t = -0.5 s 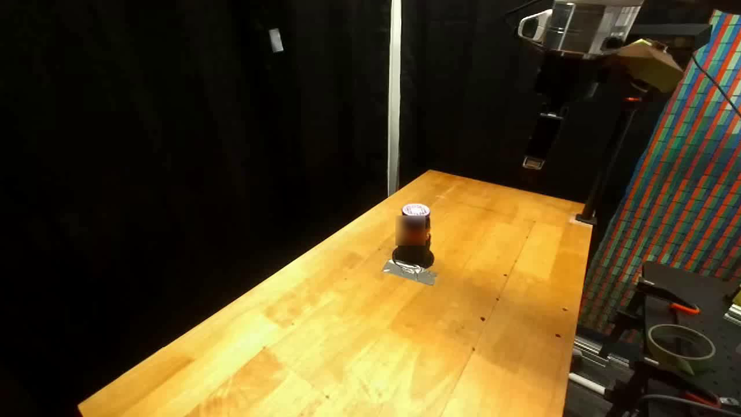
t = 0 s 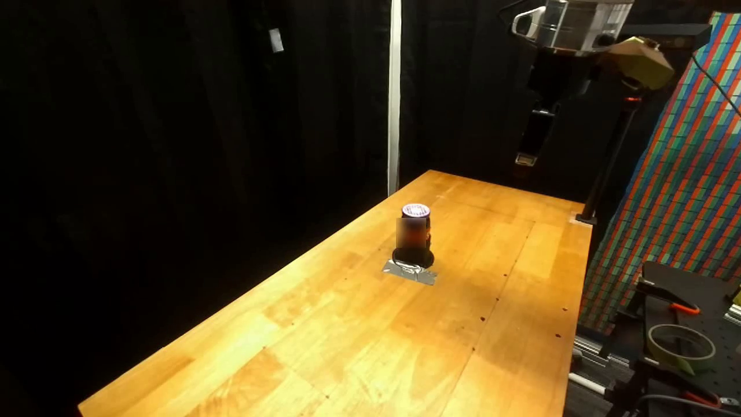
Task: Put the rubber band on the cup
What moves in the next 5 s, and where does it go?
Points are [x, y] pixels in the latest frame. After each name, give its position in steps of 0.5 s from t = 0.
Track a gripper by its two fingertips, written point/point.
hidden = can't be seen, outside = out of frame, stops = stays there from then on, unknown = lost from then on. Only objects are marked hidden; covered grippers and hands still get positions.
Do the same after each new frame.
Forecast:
thin rubber band: [527, 158] [477, 171] [426, 184] [402, 199] [406, 209] [408, 214] [414, 217] [420, 219] stops
gripper: [527, 150]/[518, 173] [445, 151]/[428, 167] [409, 180]/[391, 193] [410, 193]/[393, 207] [413, 206]/[398, 221] [416, 210]/[401, 225] [424, 214]/[408, 228] [436, 217]/[419, 230] [443, 226]/[429, 237] [441, 231]/[436, 235] [440, 223]/[438, 224]

